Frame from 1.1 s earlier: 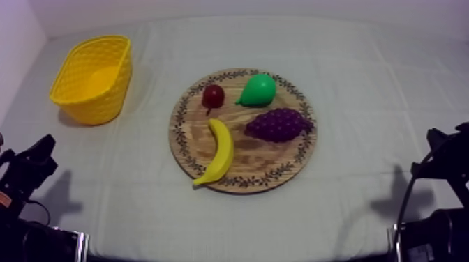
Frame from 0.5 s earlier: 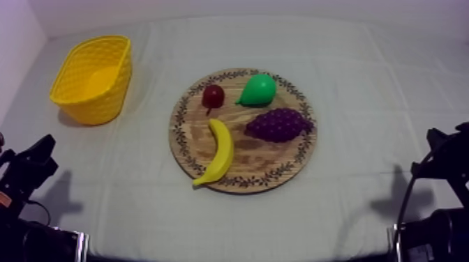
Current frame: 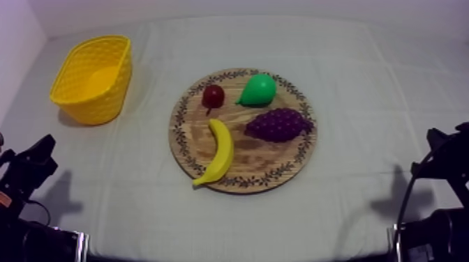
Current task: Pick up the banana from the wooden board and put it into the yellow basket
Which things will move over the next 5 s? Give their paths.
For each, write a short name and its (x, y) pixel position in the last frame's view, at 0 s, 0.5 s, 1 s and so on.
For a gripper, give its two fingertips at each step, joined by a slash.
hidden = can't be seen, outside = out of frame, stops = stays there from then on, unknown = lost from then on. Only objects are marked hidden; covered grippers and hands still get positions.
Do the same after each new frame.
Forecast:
yellow banana: (221, 154) (221, 154) (221, 154) (221, 154) (221, 154) (221, 154) (221, 154) (221, 154) (221, 154) (217, 153) (192, 111)
robot's left gripper: (53, 140)/(53, 140) (45, 124)/(45, 124) (46, 73)/(46, 73) (100, 61)/(100, 61) (171, 113)/(172, 113) (175, 135)/(193, 140) (176, 139)/(216, 147) (185, 143)/(225, 146) (204, 143)/(241, 150) (208, 155)/(231, 161) (205, 135)/(223, 139)

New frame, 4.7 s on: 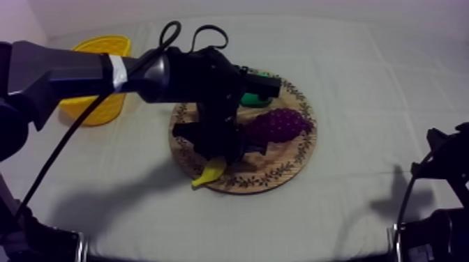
yellow banana: (216, 153) (176, 83) (116, 45) (85, 60) (89, 77) (93, 79) (97, 83) hidden hidden hidden hidden
robot's left gripper: (210, 154)/(229, 160) (188, 99)/(208, 102) (108, 42)/(126, 40) (78, 67)/(93, 64) (91, 81)/(106, 78) (91, 77)/(107, 73) (92, 78)/(107, 75) (95, 75)/(96, 75) (77, 98)/(77, 98) (61, 136)/(61, 136) (51, 144)/(51, 144)

